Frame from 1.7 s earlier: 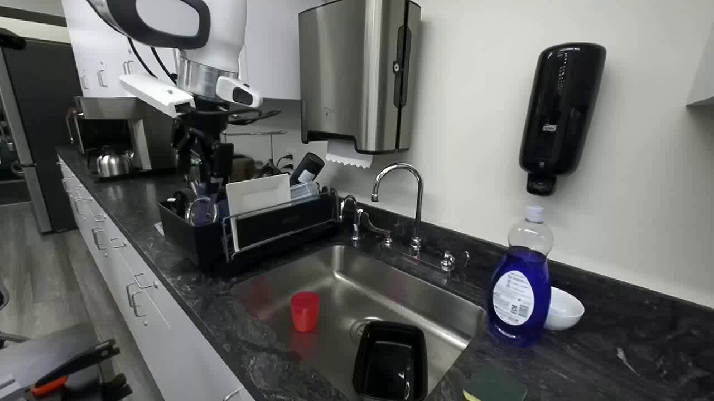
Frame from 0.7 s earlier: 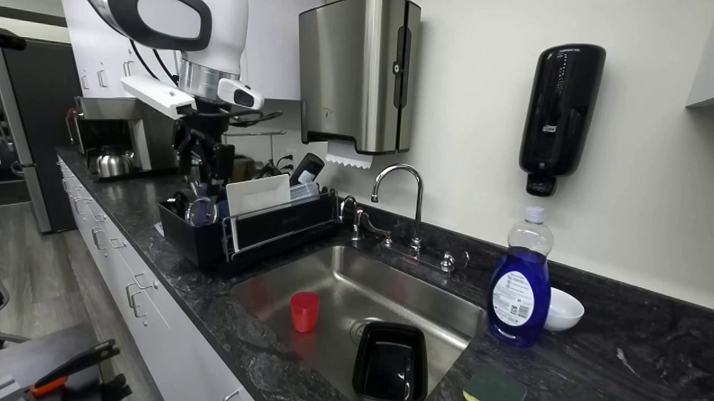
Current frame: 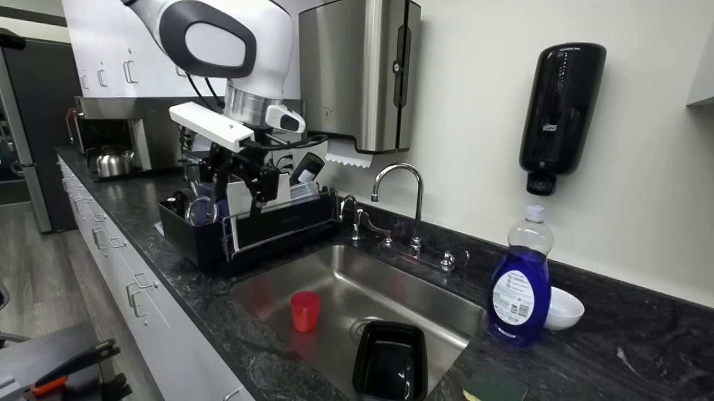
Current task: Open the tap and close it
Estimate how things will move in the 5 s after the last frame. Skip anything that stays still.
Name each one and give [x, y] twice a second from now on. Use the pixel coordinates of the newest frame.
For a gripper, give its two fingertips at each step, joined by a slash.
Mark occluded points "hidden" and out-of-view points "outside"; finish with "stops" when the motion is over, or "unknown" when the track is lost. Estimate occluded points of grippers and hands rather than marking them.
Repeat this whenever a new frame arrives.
gripper: [255, 215]/[222, 197] [303, 220]/[267, 205] [363, 218]/[326, 207] [376, 215]/[340, 205] [375, 222]/[338, 212] [404, 241]/[365, 233] [438, 237]/[397, 233] [462, 237]/[422, 235] [462, 237]/[421, 235] [448, 255]/[409, 253] [457, 257]/[419, 258]

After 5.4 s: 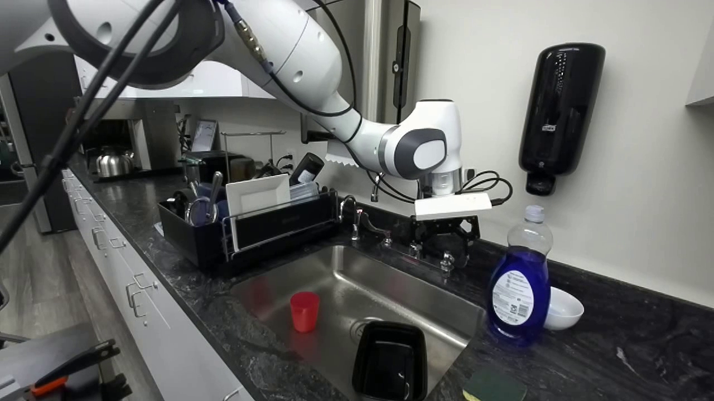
gripper: [465, 252]/[427, 256] [472, 246]/[436, 253] [478, 246]/[443, 255] [474, 251]/[440, 258] [469, 252]/[434, 258] [471, 252]/[437, 258] [471, 258]/[437, 264] [466, 260]/[433, 266] [463, 256]/[430, 261] [459, 256]/[426, 262] [452, 256]/[420, 261]

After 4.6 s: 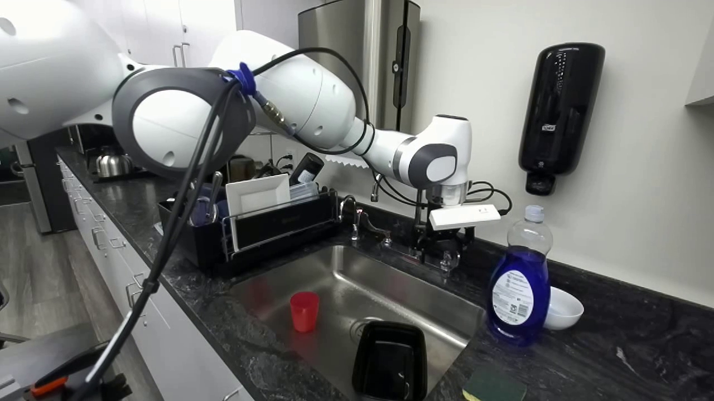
gripper: [457, 257]/[425, 262] [452, 256]/[419, 261] [452, 256]/[420, 261] [461, 252]/[427, 257] [466, 257]/[432, 261] [460, 257]/[426, 261] [455, 254]/[419, 256] [450, 254]/[414, 256] [449, 257]/[412, 257] [468, 244]/[428, 243] [466, 242]/[424, 239]

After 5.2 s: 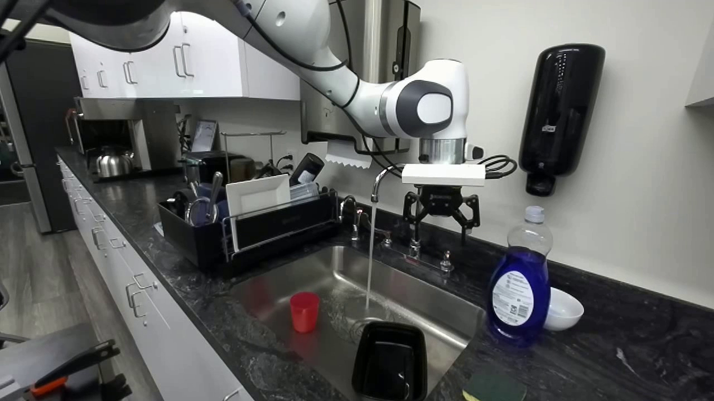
gripper: [463, 242]/[421, 240] [463, 243]/[421, 240] [457, 243]/[416, 240] [446, 243]/[406, 240] [445, 250]/[404, 246] [432, 243]/[389, 239] [422, 248]/[382, 243] [420, 259]/[382, 253] [421, 252]/[384, 246] [424, 262]/[388, 257] [429, 263]/[394, 259]

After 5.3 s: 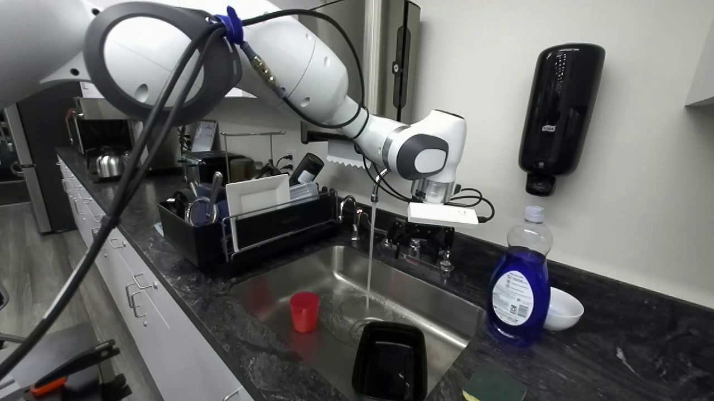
gripper: [433, 260]/[399, 257] [443, 257]/[409, 259] [448, 257]/[414, 260] [453, 259]/[419, 263] [457, 260]/[423, 266] [462, 261]/[429, 268] [463, 261]/[429, 268] [465, 262]/[429, 266] [459, 264]/[422, 265] [447, 265]/[408, 262] [443, 260]/[402, 256]

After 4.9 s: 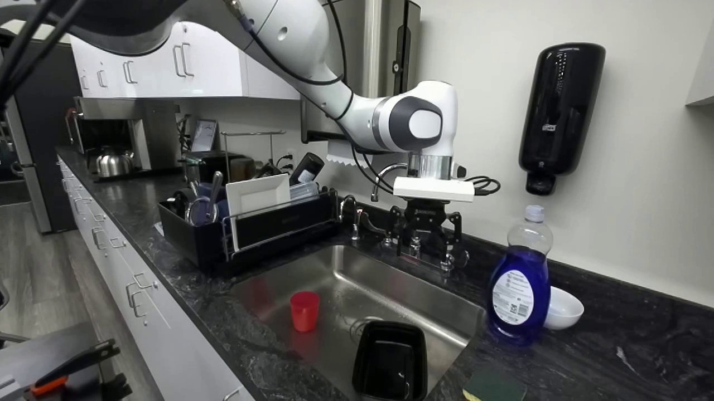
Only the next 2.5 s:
gripper: [444, 260]/[403, 256] [443, 261]/[402, 257] [429, 265]/[389, 260] [401, 244]/[358, 239] [368, 230]/[322, 227] [343, 239]/[294, 237]

